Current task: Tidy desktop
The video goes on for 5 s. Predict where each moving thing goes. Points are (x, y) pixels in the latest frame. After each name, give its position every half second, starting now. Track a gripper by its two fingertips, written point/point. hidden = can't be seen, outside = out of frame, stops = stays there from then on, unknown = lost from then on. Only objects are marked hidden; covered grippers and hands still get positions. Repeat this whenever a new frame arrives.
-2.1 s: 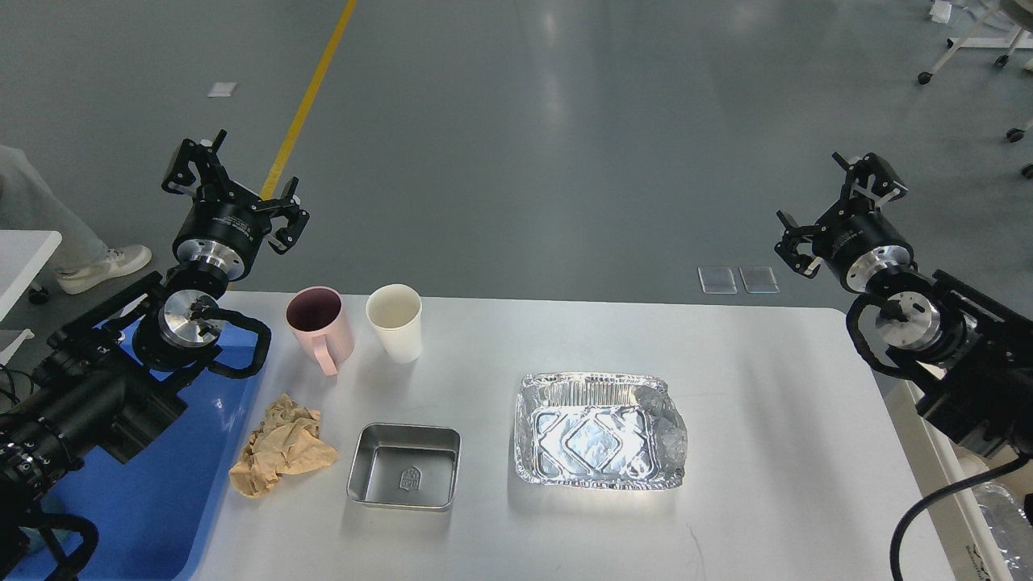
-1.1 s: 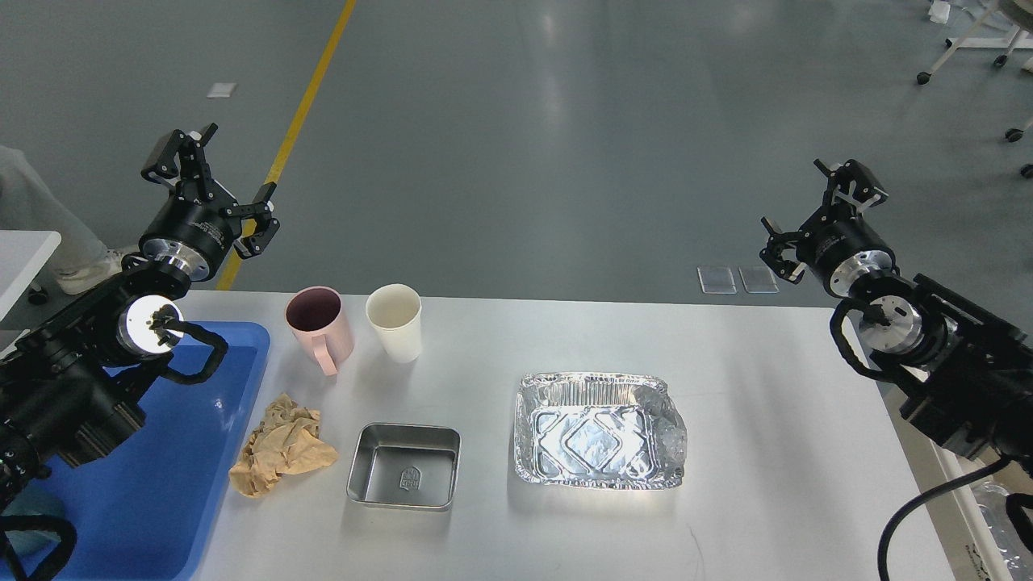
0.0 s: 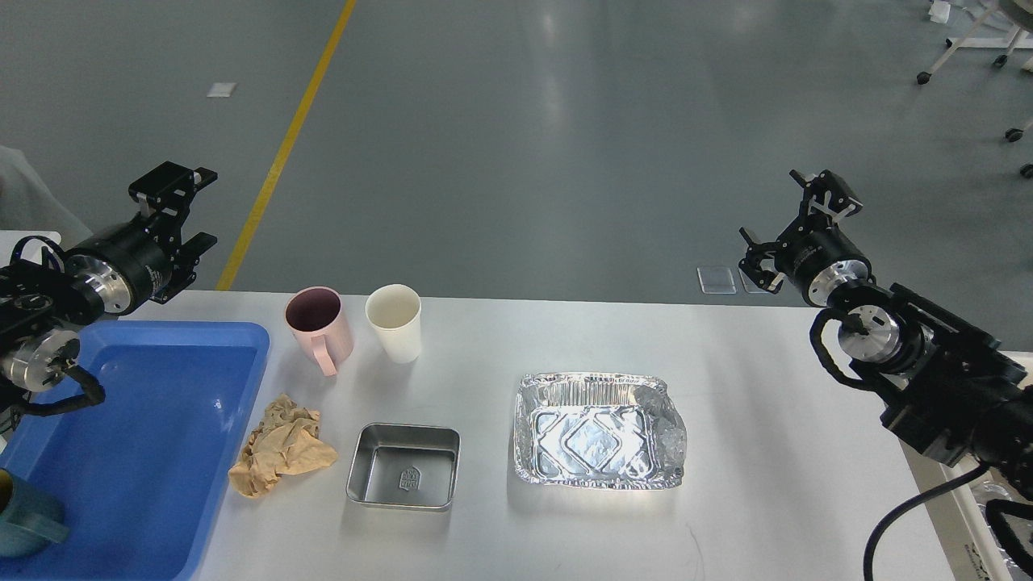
robot's left gripper: (209, 173)/(206, 232) (132, 207)/(110, 268) (93, 302)/(53, 357) (103, 299)/(63, 353) (86, 274)/(50, 328) (47, 275)/(7, 330) (131, 268)/(100, 320) (211, 270)/(185, 319) (294, 275)/(261, 312) (294, 299)/(260, 322) (310, 303)/(283, 320)
robot's right gripper: (789, 172)/(744, 224) (786, 176)/(741, 228) (774, 182)/(732, 235) (774, 184)/(732, 237) (774, 189)/(733, 241) (774, 190)/(733, 242) (774, 194)/(733, 246) (773, 200)/(734, 252) (778, 205)/(739, 257) (779, 206)/(740, 258) (779, 216)/(741, 268)

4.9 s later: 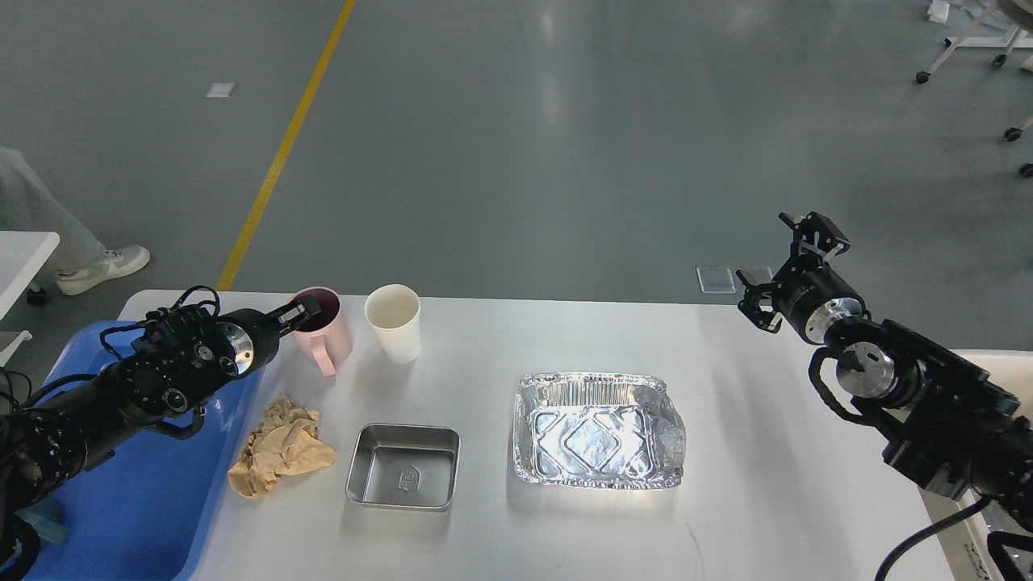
pink mug: (323, 328) (326, 328) (344, 331) (345, 325) (316, 303) (208, 276) (133, 341) (83, 470) (64, 493) (115, 516) (115, 519)
robot's left gripper: (310, 304)/(282, 321) (310, 317)/(294, 327) (310, 325)/(309, 326) (307, 329)/(307, 329) (274, 308)/(273, 309) (163, 270)/(162, 270) (48, 360)/(48, 360) (22, 479)/(22, 479) (16, 501)/(16, 501) (55, 526)/(55, 526) (59, 524)/(44, 536)
robot's right gripper: (779, 214)/(741, 266) (779, 217)/(741, 269) (783, 217)/(745, 269) (781, 216)/(745, 269) (779, 215)/(743, 268) (776, 216)/(740, 269) (774, 226)/(739, 278) (766, 227)/(731, 279) (768, 230)/(732, 282) stops

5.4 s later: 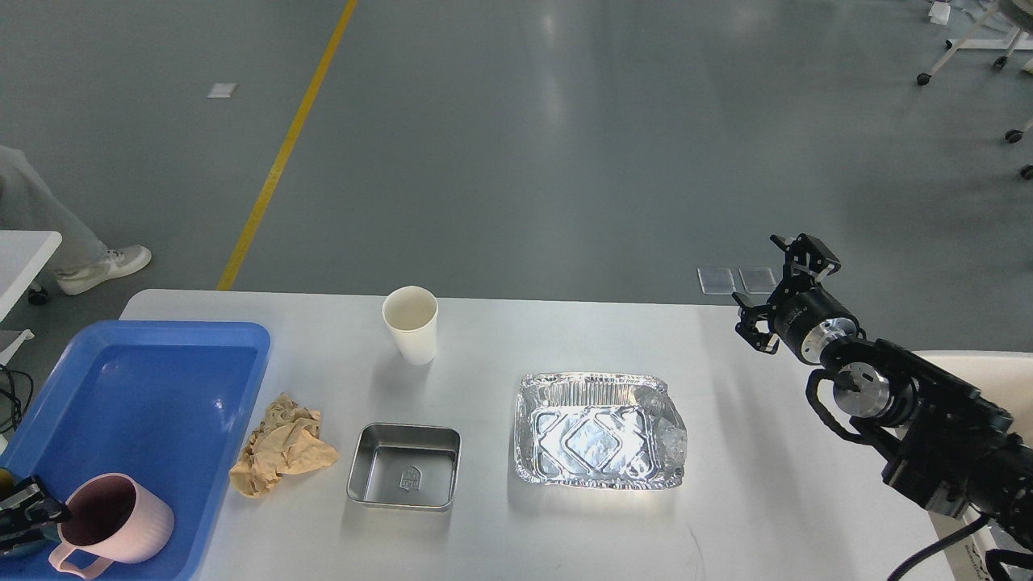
robot's left gripper: (68, 506)/(30, 535) (108, 384)/(71, 416) (128, 386)/(91, 420) (64, 317)/(30, 356) (40, 297)/(5, 337) (170, 299)/(140, 333) (272, 363)/(239, 385) (330, 402)/(297, 416) (355, 426)/(331, 432) (352, 460)/(351, 460) (355, 467)/(355, 467)

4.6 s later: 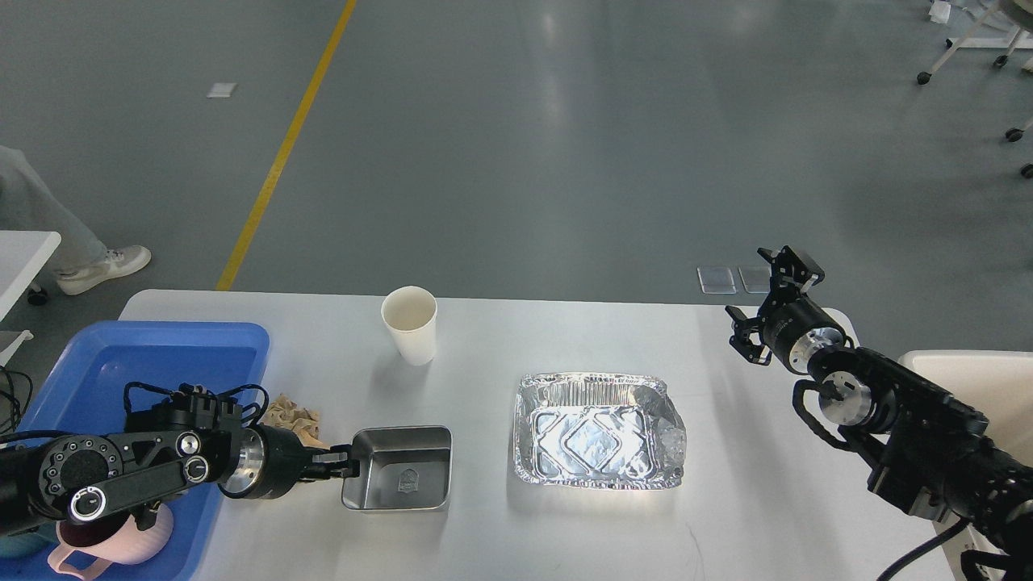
small stainless steel tray: (397, 468) (397, 463) (338, 411) (179, 353) (71, 311) (32, 291) (35, 303) (81, 354) (120, 389) (134, 396) (142, 398)
robot's left gripper: (354, 467)/(354, 467) (355, 461)/(355, 461) (283, 405)/(283, 405) (131, 364)/(131, 364) outside outside outside (28, 384)/(28, 384) (71, 423)/(70, 423) (100, 416)/(79, 437) (102, 364)/(74, 418)

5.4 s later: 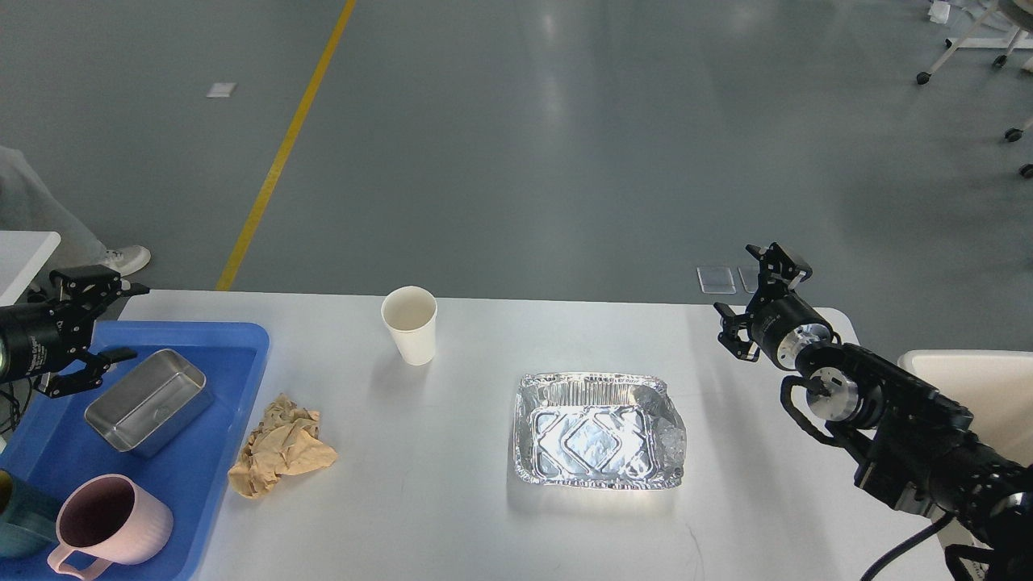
robot's left gripper: (151, 284)/(139, 343) (226, 174)/(248, 234) (214, 135)/(268, 184) (252, 154)/(305, 201) (274, 171)/(327, 215) (266, 168)/(320, 211) (266, 161)/(321, 205) (264, 169)/(320, 213) (255, 168)/(311, 212) (247, 169)/(303, 213) (240, 177)/(296, 221)
robot's right gripper: (747, 245)/(718, 298) (759, 233)/(728, 285) (784, 215)/(752, 268) (762, 235)/(758, 290) (797, 307)/(830, 345) (917, 290)/(964, 313) (940, 268)/(989, 289) (867, 324)/(920, 331) (960, 249)/(1020, 255) (889, 281)/(944, 286) (768, 335)/(819, 338)

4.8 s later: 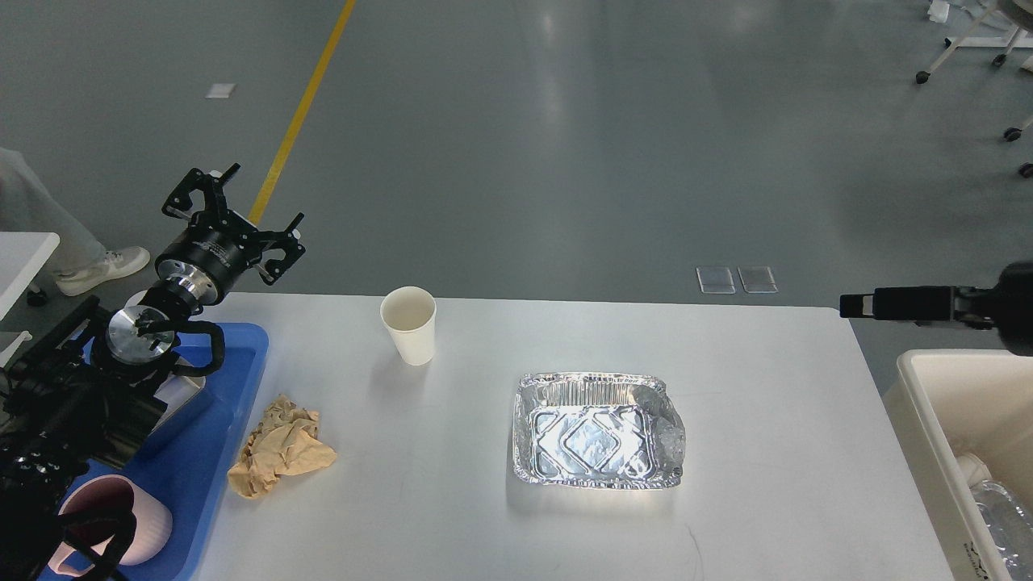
aluminium foil tray: (599, 431) (599, 431) (599, 431) (599, 431) (595, 432) (595, 443) (599, 449) (618, 421) (618, 388) (556, 372) (549, 376)
robot's left gripper: (244, 171)/(300, 215) (232, 185)/(288, 229) (228, 189)/(284, 233) (224, 189)/(280, 232) (223, 189)/(279, 232) (223, 189)/(279, 232) (223, 189)/(279, 232) (222, 198)/(277, 242) (217, 204)/(271, 248) (200, 204)/(255, 249) (192, 215)/(232, 270)
robot's right gripper: (809, 313)/(861, 316) (714, 365)/(765, 367) (660, 425)/(710, 418) (633, 444)/(678, 435) (636, 440)/(660, 436) (646, 442)/(647, 442) (651, 439)/(651, 439) (666, 402)/(666, 402) (692, 354)/(692, 354) (613, 354)/(613, 354) (615, 360)/(615, 360)

